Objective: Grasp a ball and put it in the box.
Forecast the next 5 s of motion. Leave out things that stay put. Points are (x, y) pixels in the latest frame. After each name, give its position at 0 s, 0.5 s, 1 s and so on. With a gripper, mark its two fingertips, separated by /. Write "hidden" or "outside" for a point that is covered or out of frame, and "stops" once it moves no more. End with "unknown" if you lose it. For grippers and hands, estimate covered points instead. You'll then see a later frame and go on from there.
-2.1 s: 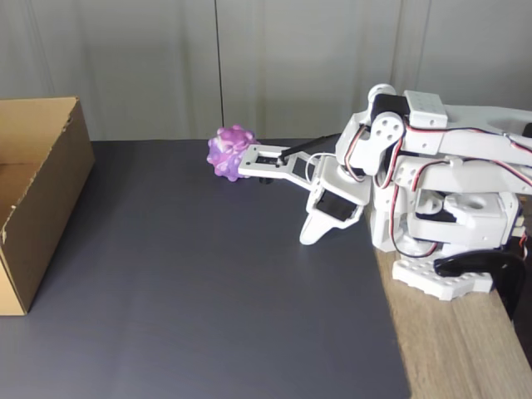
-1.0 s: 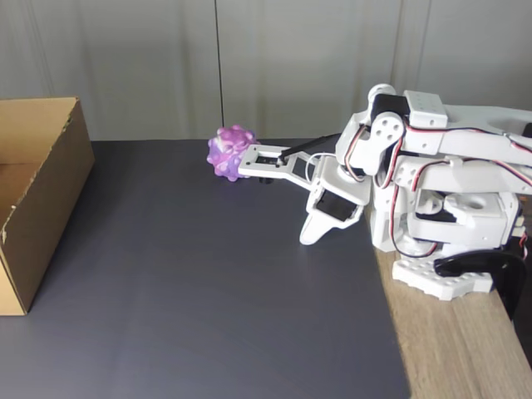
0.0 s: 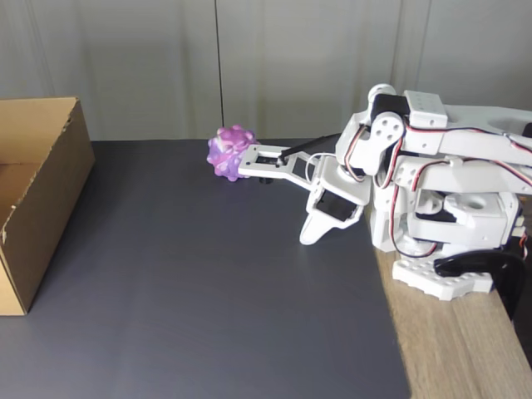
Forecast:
gripper: (200, 135)/(200, 135) (200, 135)/(200, 135) (200, 135)/(200, 135) (202, 130)/(202, 130) (204, 100)/(204, 100) (206, 13)/(206, 14) outside outside outside/(188, 19) (182, 2)/(189, 51) (183, 26)/(187, 67)

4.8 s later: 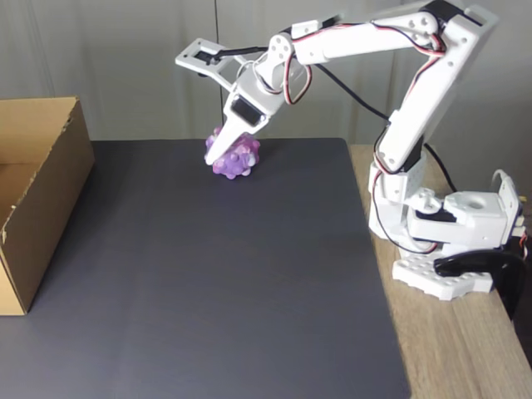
purple knobby ball: (233, 151) (236, 154) (235, 154) (235, 153) (223, 138) (166, 68) (69, 19) (9, 38) hidden hidden hidden
gripper: (181, 15)/(187, 60) (185, 34)/(188, 72) (179, 38)/(180, 48) (178, 38)/(178, 41) outside/(163, 2) outside outside outside outside outside outside

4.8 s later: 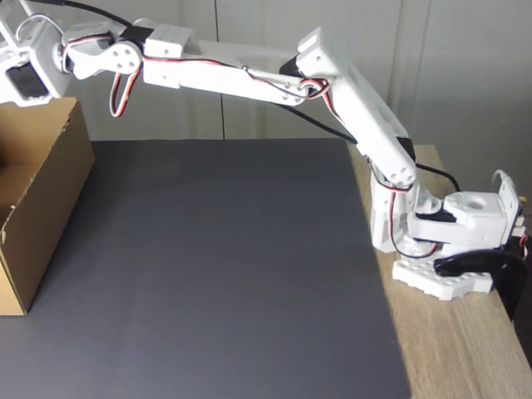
gripper: outside outside outside outside outside outside outside (196, 52)/(196, 53) (191, 106)/(191, 106) (194, 143)/(194, 143) (195, 157)/(195, 158)

